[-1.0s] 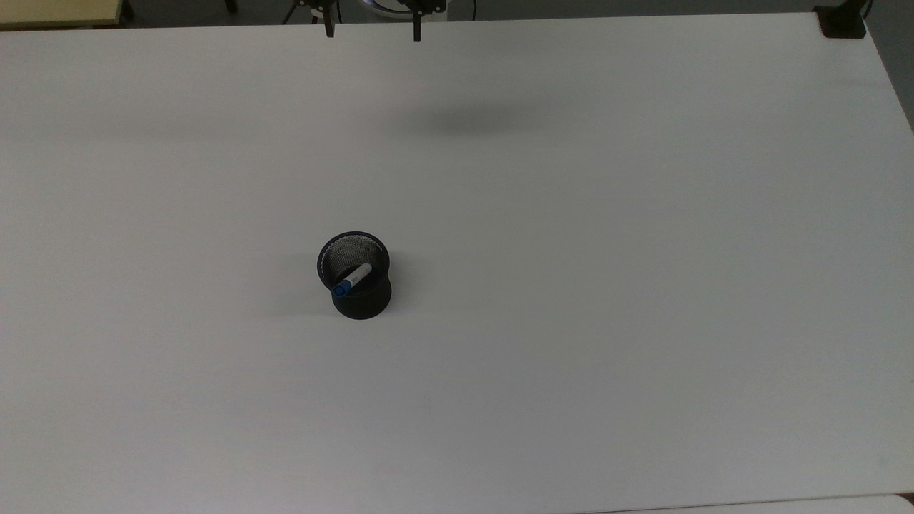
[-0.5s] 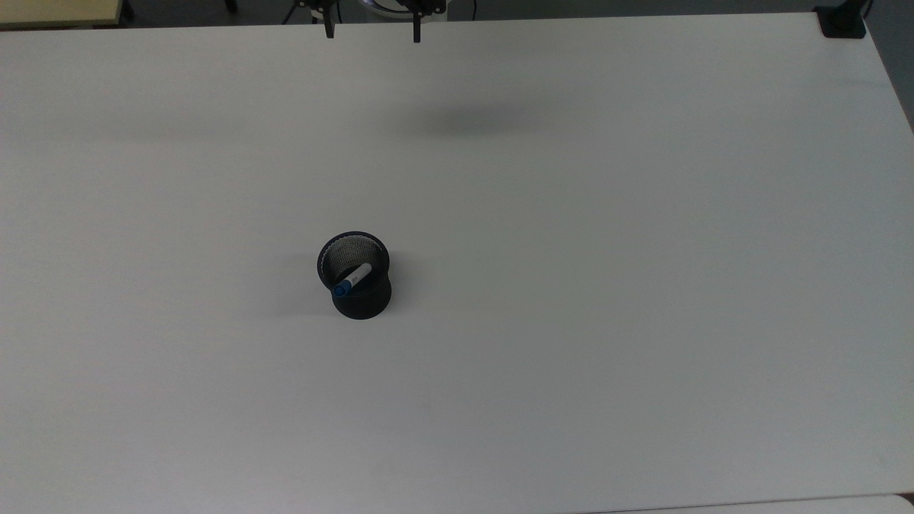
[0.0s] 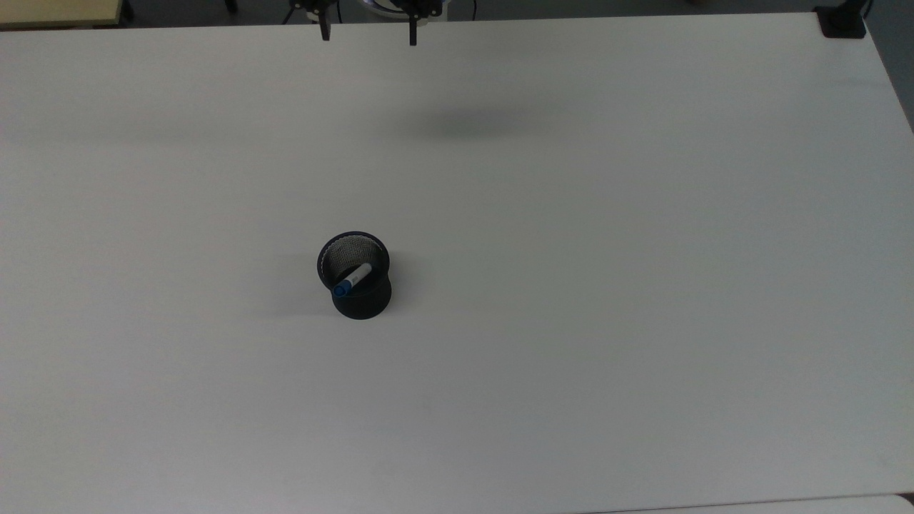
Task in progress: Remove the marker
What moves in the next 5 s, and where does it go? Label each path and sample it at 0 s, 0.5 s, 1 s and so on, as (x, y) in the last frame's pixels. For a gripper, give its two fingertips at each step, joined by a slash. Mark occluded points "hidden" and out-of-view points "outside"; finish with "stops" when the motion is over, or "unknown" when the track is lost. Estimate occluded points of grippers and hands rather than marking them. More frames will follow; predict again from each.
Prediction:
white marker with blue cap: (356, 277) (356, 277) (356, 277) (356, 277) (355, 277) (350, 271) (355, 248) (429, 216) (469, 232) (466, 250) (466, 251)
gripper: (332, 38)/(410, 43) (263, 97)/(342, 108) (273, 215)/(349, 224) (293, 282)/(353, 290) (331, 300)/(363, 303) (339, 302)/(353, 304) (324, 273)/(340, 275) (420, 237)/(436, 237) (467, 264)/(480, 263) (458, 274)/(493, 271) (425, 206)/(496, 204)

